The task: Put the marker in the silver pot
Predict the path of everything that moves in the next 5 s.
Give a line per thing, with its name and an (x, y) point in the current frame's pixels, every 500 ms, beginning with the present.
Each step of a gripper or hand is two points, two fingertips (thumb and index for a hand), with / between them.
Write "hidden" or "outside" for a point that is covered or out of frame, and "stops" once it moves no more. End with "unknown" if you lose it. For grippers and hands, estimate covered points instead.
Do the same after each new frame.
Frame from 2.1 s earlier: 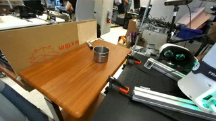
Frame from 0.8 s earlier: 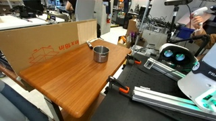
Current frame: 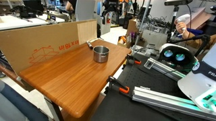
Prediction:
black and white marker: (90, 45) (90, 45) (90, 45) (90, 45) (90, 45) (90, 45) (91, 45) (89, 41) (85, 34) (86, 30) (90, 30)
human hand: (179, 20)/(175, 22) (171, 27)/(167, 28) (164, 31)/(160, 32) (159, 32)/(155, 32) (158, 33)/(154, 34) (157, 34)/(154, 35) (160, 31)/(156, 33) (166, 25)/(162, 26) (177, 17)/(173, 18) (190, 13)/(186, 15) (200, 14)/(195, 15)
gripper: (117, 23)/(105, 24) (112, 29)/(101, 30) (108, 35)/(97, 37) (102, 38)/(91, 39) (97, 41)/(86, 42) (94, 44)/(87, 45) (92, 44)/(89, 44) (91, 41)/(88, 42) (86, 33)/(83, 33) (85, 27)/(82, 27) (88, 24)/(85, 24)

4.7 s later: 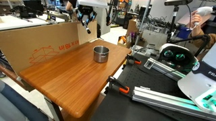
black and white marker: (87, 29) (93, 31) (98, 33) (101, 38) (105, 42) (104, 42) (103, 42) (103, 44) (103, 46) (102, 49) (101, 50)
human hand: (197, 12)/(192, 13) (202, 15)/(197, 17) (207, 19)/(202, 20) (208, 23)/(203, 24) (205, 28)/(200, 28) (203, 29)/(197, 29) (200, 30)/(195, 30) (199, 30)/(194, 31) (199, 30)/(194, 31) (198, 30)/(193, 31) (199, 25)/(194, 26)
gripper: (86, 26)/(83, 26) (91, 24)/(87, 24) (96, 28)/(93, 28) (99, 31)/(95, 31) (103, 37)/(99, 37) (102, 36)/(99, 37) (102, 37)/(98, 38) (102, 42)/(99, 43) (102, 42)/(99, 43) (103, 42)/(97, 43) (107, 41)/(95, 44)

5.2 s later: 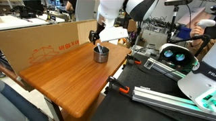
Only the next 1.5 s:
human hand: (199, 23)/(195, 24) (198, 16)/(194, 18) (191, 31)/(186, 34) outside
gripper: (106, 40)/(94, 43) (101, 31)/(88, 31) stops

